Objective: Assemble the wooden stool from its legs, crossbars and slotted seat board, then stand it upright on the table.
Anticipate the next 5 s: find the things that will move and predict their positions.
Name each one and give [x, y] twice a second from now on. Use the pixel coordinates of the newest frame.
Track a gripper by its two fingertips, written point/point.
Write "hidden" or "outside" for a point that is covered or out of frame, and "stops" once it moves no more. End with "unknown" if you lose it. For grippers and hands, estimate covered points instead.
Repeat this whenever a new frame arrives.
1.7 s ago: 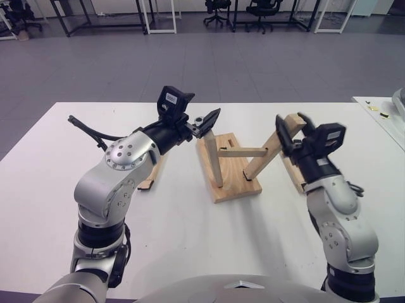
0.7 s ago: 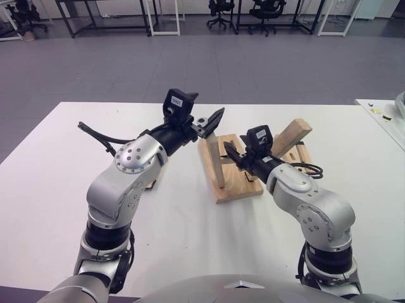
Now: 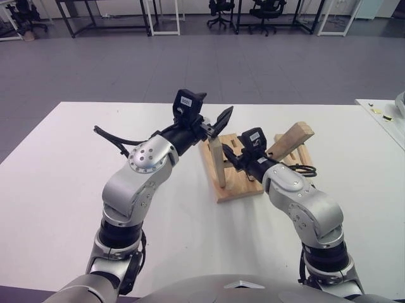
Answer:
slotted wooden seat board: [230, 168] [229, 164] [228, 160] [226, 156] [226, 155] [226, 153] [225, 152] [222, 151] [219, 149] [215, 152] [210, 173]
wooden stool leg: [218, 161] [213, 156] [209, 151] [206, 146] [205, 144] [205, 142] [203, 140] [199, 137] [194, 135] [189, 133] [182, 137]
wooden stool leg: [280, 151] [276, 148] [272, 145] [269, 142] [267, 141] [266, 140] [263, 139] [258, 138] [253, 137] [241, 140] [201, 161]
short wooden crossbar: [247, 162] [243, 157] [239, 153] [236, 149] [235, 147] [234, 145] [232, 144] [227, 142] [223, 141] [215, 142] [194, 153]
left gripper: [233, 106]/[206, 93] [218, 92]/[191, 84] [203, 78]/[176, 74] [192, 70]/[165, 71] [192, 91]/[166, 91] [192, 111]/[167, 112] [193, 121]/[169, 122] [197, 91]/[172, 91] [201, 60]/[175, 60] [200, 49]/[174, 47] [175, 115]/[155, 107]
right gripper: [223, 144]/[239, 136] [246, 118]/[263, 113] [268, 91]/[286, 90] [286, 74]/[305, 76] [282, 95]/[300, 93] [278, 115]/[295, 111] [275, 126]/[292, 120] [273, 98]/[291, 94] [271, 70]/[290, 68] [267, 57]/[286, 55] [257, 102]/[272, 96]

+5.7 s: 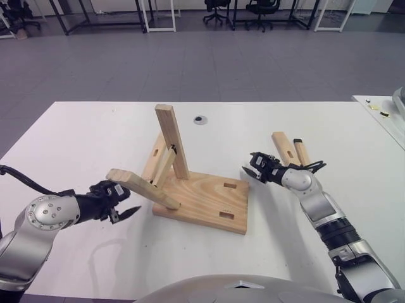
slotted wooden seat board: [202, 201] [212, 194] [221, 187] [227, 183] stops
wooden stool leg: [173, 143] [201, 135] [228, 128] [245, 123] stops
wooden stool leg: [144, 189] [163, 165] [182, 141] [193, 127] stops
short wooden crossbar: [164, 168] [185, 153] [206, 138] [219, 129] stops
short wooden crossbar: [303, 154] [303, 154] [303, 154] [305, 153] [310, 150] [315, 146] [270, 98] [196, 28] [180, 50] [145, 108] [134, 132]
left gripper: [141, 206]/[129, 190] [162, 191]/[149, 175] [183, 175]/[169, 161] [190, 161]/[174, 149] [177, 149]/[159, 141] [164, 138]/[143, 133] [178, 79]/[154, 77] [204, 0]/[181, 0] [178, 27]/[166, 28] [144, 94]/[136, 97] [133, 120]/[126, 123]
right gripper: [242, 167]/[251, 153] [249, 154]/[260, 142] [255, 141]/[269, 131] [266, 136]/[281, 127] [285, 141]/[299, 135] [304, 147]/[316, 143] [270, 110]/[283, 101] [203, 52]/[218, 34] [216, 57]/[235, 39] [250, 64]/[277, 45] [254, 74]/[281, 55]

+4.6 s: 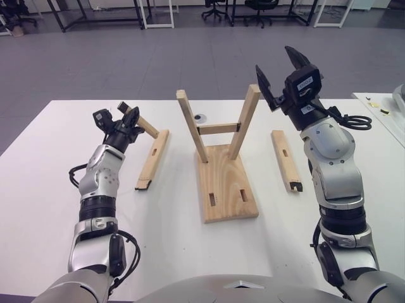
wooden stool leg: [153, 160] [153, 160] [154, 160] [154, 160] [155, 160] [156, 161] [158, 162] [158, 162] [158, 162] [150, 143] [167, 56]
short wooden crossbar: [138, 120] [134, 135] [139, 138] [139, 136] [143, 138] [147, 138] [150, 140] [152, 141] [152, 141] [139, 126] [138, 31]
left gripper: [137, 107]/[130, 111] [132, 123]/[125, 126] [136, 126]/[129, 128] [138, 124]/[131, 126] [144, 126]/[137, 128] [150, 131]/[140, 132] [156, 141]/[140, 141] [160, 152]/[141, 152] [162, 166]/[143, 165] [153, 155]/[136, 154] [165, 83]/[145, 75]
right gripper: [256, 65]/[285, 46] [253, 76]/[280, 57] [251, 81]/[277, 64] [250, 82]/[276, 65] [248, 84]/[274, 67] [247, 86]/[273, 68] [247, 86]/[272, 68] [246, 87]/[272, 69] [246, 87]/[270, 69] [251, 83]/[277, 68] [251, 17]/[270, 16]

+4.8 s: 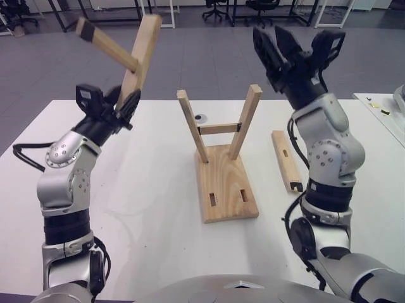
wooden stool leg: [245, 123] [245, 123] [245, 123] [245, 123] [245, 123] [244, 124] [240, 124] [237, 123] [237, 119] stops
wooden stool leg: [137, 66] [213, 42] [220, 54] [268, 156] [275, 158] [278, 159] [273, 163] [270, 165] [277, 159] stops
short wooden crossbar: [108, 45] [184, 9] [185, 30] [246, 143] [246, 153] [244, 162] [239, 171] [235, 176] [243, 172] stops
left gripper: [139, 90]/[120, 86] [203, 73]/[183, 59] [204, 89]/[187, 74] [183, 118]/[165, 106] [163, 119]/[144, 112] [165, 120]/[146, 113] [168, 122]/[149, 115] [171, 124]/[153, 117] [170, 122]/[151, 114] [171, 123]/[153, 115] [176, 124]/[157, 116]
right gripper: [255, 28]/[276, 26] [244, 0]/[260, 0] [247, 0]/[261, 0] [287, 116]/[300, 114] [287, 117]/[304, 119] [285, 119]/[306, 122] [278, 129]/[298, 132] [271, 134]/[292, 137] [261, 144]/[288, 145] [347, 58]/[384, 64] [315, 115]/[342, 117]

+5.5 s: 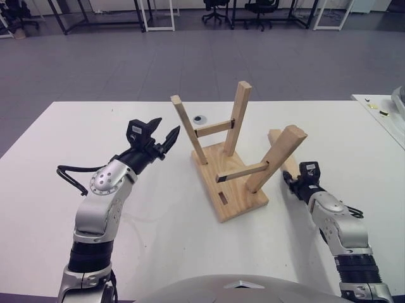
slotted wooden seat board: [228, 181] [228, 181] [228, 181] [228, 181] [217, 179] [205, 177] [202, 177] [202, 177] [203, 177] [205, 170] [209, 163]
wooden stool leg: [190, 130] [190, 130] [190, 130] [190, 130] [185, 125] [182, 119] [182, 118] [182, 119] [183, 119] [185, 115] [188, 111]
short wooden crossbar: [215, 128] [215, 128] [215, 128] [215, 128] [210, 127] [206, 124] [206, 124] [206, 125] [207, 124] [209, 120] [211, 115]
wooden stool leg: [277, 159] [277, 159] [277, 159] [277, 159] [256, 164] [233, 166] [229, 166] [229, 166] [230, 166] [232, 158] [237, 151]
wooden stool leg: [286, 159] [250, 25] [240, 30] [148, 56] [142, 137] [147, 164] [151, 164] [156, 161] [162, 158] [168, 151] [177, 146]
short wooden crossbar: [243, 172] [243, 172] [243, 172] [243, 172] [221, 171] [198, 168] [194, 167] [194, 167] [195, 166] [199, 158] [207, 152]
left gripper: [180, 126]/[161, 118] [185, 0]/[161, 0] [182, 0]/[169, 0] [97, 12]/[86, 16] [109, 105]/[101, 110] [118, 140]/[110, 145] [129, 141]/[119, 145] [142, 137]/[130, 141] [154, 134]/[140, 137] [163, 127]/[149, 131] [173, 123]/[160, 126]
right gripper: [283, 172]/[299, 169] [250, 58]/[280, 37] [249, 68]/[277, 44] [306, 101]/[339, 86] [256, 177]/[274, 157] [230, 194]/[243, 173] [231, 189]/[245, 169] [236, 182]/[250, 163] [245, 131]/[269, 110] [223, 87]/[247, 62] [191, 124]/[200, 99]

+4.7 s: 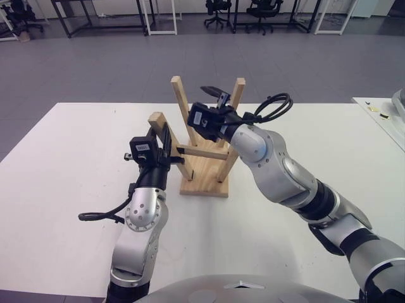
slotted wooden seat board: [207, 164] [211, 163] [213, 162] [216, 161] [212, 166] [199, 176] [199, 179] [201, 181] [204, 183] [208, 184] [212, 186]
wooden stool leg: [231, 113] [237, 112] [240, 110] [239, 109] [239, 117] [241, 135] [245, 145] [249, 154] [254, 162] [257, 159] [259, 153]
wooden stool leg: [185, 112] [190, 110] [192, 109] [193, 108] [196, 112] [202, 116] [211, 120] [220, 124] [230, 127] [236, 130] [241, 133]
short wooden crossbar: [208, 116] [213, 115] [215, 114] [216, 112] [217, 118] [220, 130] [226, 136] [232, 142] [239, 148] [243, 148] [247, 146]
wooden stool leg: [232, 152] [240, 151] [246, 149] [249, 148] [234, 155] [194, 173] [182, 177] [177, 178] [171, 178] [171, 168] [173, 156]
wooden stool leg: [171, 146] [180, 145] [185, 145] [187, 145] [178, 145] [155, 143] [155, 141] [161, 138] [167, 136] [174, 135] [180, 134]
short wooden crossbar: [202, 152] [210, 152] [214, 152] [217, 152] [205, 155] [174, 161] [169, 160] [170, 158] [171, 155] [175, 151] [179, 146]
left gripper: [166, 122]/[153, 126] [177, 123]/[164, 126] [176, 84]/[154, 85] [181, 48]/[153, 45] [184, 102]/[161, 99] [132, 163]/[110, 165] [133, 177]/[112, 177] [147, 180]/[128, 176] [160, 182]/[144, 175] [164, 187]/[147, 178] [164, 192]/[147, 183]
right gripper: [192, 114]/[201, 88] [191, 130]/[199, 107] [206, 92]/[227, 66] [234, 55]/[267, 33] [232, 102]/[256, 88] [204, 136]/[221, 110] [212, 153]/[228, 127] [229, 165]/[245, 142] [246, 177]/[261, 158] [255, 186]/[270, 166] [262, 193]/[276, 172]

